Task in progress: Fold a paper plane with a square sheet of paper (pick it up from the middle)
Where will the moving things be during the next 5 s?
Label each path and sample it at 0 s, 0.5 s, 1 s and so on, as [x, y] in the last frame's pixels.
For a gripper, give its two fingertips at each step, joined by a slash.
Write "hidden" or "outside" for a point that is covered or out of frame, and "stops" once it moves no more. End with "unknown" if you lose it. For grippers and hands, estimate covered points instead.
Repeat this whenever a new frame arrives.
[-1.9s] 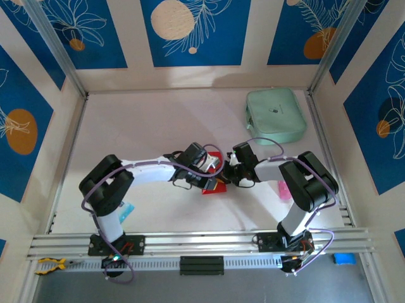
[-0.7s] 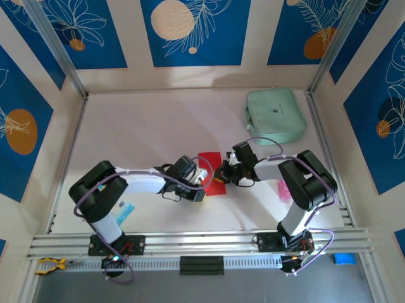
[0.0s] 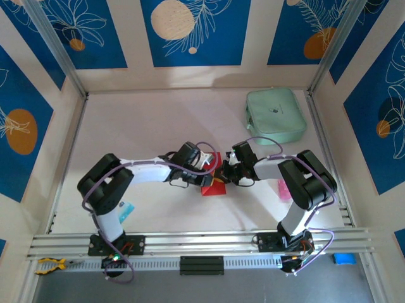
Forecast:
robot's left gripper: [211, 182]/[212, 182] [207, 188]/[208, 188] [207, 188]/[207, 188] [207, 187]/[207, 187] [207, 187]/[207, 187] [207, 187]/[207, 187] [212, 182]/[212, 182] [212, 185]/[212, 185] [203, 191]/[204, 191] [200, 192]/[200, 193] [209, 189]/[210, 189]
robot's right gripper: [214, 177]/[215, 177] [214, 178]/[215, 178] [210, 178]/[211, 178] [215, 176]/[216, 176] [224, 166]/[224, 166] [216, 176]/[217, 176] stops

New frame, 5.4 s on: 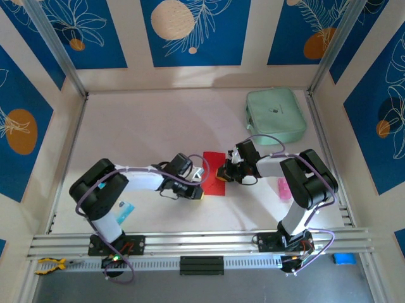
robot's left gripper: [202, 197]/[202, 198] [211, 185]/[212, 185] [206, 194]/[206, 194] [202, 196]/[202, 196] [210, 175]/[210, 175] [206, 182]/[206, 182] [206, 182]/[206, 182] [206, 182]/[206, 182] [206, 182]/[207, 182] [206, 182]/[207, 182] [199, 175]/[205, 176]
robot's right gripper: [218, 176]/[218, 176] [217, 176]/[218, 176] [217, 177]/[217, 177] [217, 176]/[217, 176] [219, 170]/[225, 173] [218, 189]/[225, 192] [214, 184]/[222, 189] [215, 175]/[223, 181] [216, 171]/[222, 176] [220, 173]/[221, 174] [222, 169]/[222, 169]

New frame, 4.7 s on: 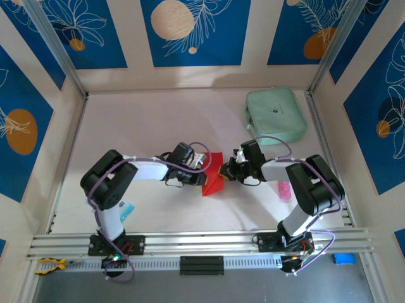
red folded paper: [212, 173] [218, 165] [228, 163] [236, 165] [230, 170] [222, 172] [214, 173] [209, 174] stops
robot's left gripper: [206, 182]/[206, 182] [193, 168]/[202, 169] [168, 160]/[183, 163] [145, 165]/[164, 162] [130, 170]/[151, 165] [128, 172]/[149, 167] [153, 172]/[165, 170] [178, 172]/[188, 169] [189, 174]/[197, 170] [195, 177]/[202, 174] [199, 177]/[203, 175]
robot's right gripper: [220, 173]/[220, 173] [222, 163]/[223, 163] [231, 157]/[231, 157] [232, 158]/[233, 158] [225, 166]/[225, 165] [205, 174]/[208, 172] [213, 163]/[217, 164] [220, 173]/[220, 173] [216, 176]/[216, 176] stops

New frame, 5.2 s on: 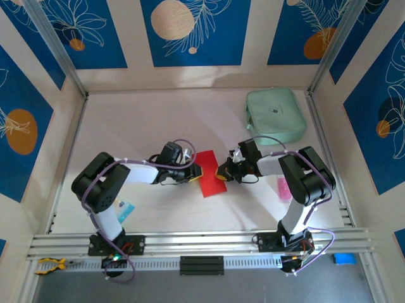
red folded paper: [209, 174] [208, 173] [203, 169] [202, 165] [202, 165] [201, 168] stops
robot's left gripper: [199, 176]/[203, 174] [199, 175]/[199, 175] [196, 170]/[196, 170] stops
robot's right gripper: [216, 175]/[216, 176] [213, 172]/[218, 175] [199, 180]/[207, 175] [193, 192]/[198, 181] [198, 195]/[204, 185] [202, 191]/[209, 181] [198, 195]/[205, 184] [197, 192]/[203, 182] [199, 190]/[203, 184] [200, 188]/[202, 185] [201, 186]/[202, 185]

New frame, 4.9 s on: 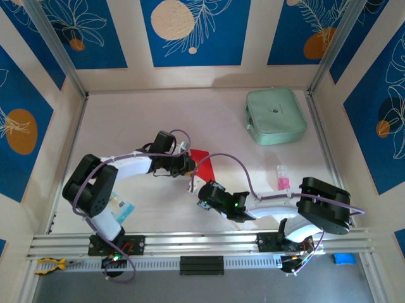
robot's left gripper: [196, 170]/[197, 170] [186, 169]/[196, 165] [175, 165]/[186, 160] [182, 160]/[188, 158] [190, 159]/[193, 158] [180, 173]/[190, 168] [190, 173]/[192, 172] [190, 169]/[190, 169] stops
robot's right gripper: [201, 186]/[202, 186] [201, 186]/[202, 185] [195, 184]/[196, 184] [193, 183]/[193, 183] [191, 185]/[191, 185] [192, 186]/[192, 185] [192, 187]/[193, 187] [189, 194]/[196, 188] [184, 197]/[193, 187] [190, 193]/[193, 190] [189, 194]/[193, 190]

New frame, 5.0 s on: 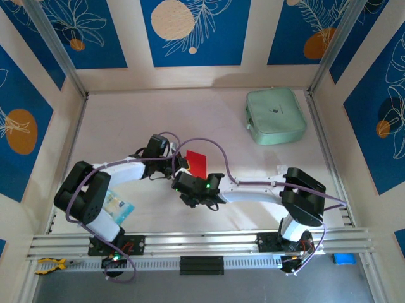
robot's left gripper: [189, 168]/[190, 168] [189, 168]/[190, 168] [189, 168]/[190, 168] [184, 171]/[191, 166] [178, 166]/[188, 162] [184, 158]/[192, 155] [196, 151]/[200, 150] [199, 167]/[200, 167] [197, 166]/[202, 166] [180, 171]/[193, 167] [181, 178]/[191, 172]
robot's right gripper: [189, 194]/[193, 190] [188, 195]/[193, 190] [191, 192]/[192, 191] [193, 192]/[193, 191] [193, 189]/[193, 189] [193, 188]/[193, 188] [196, 186]/[196, 186] [198, 186]/[198, 186] stops

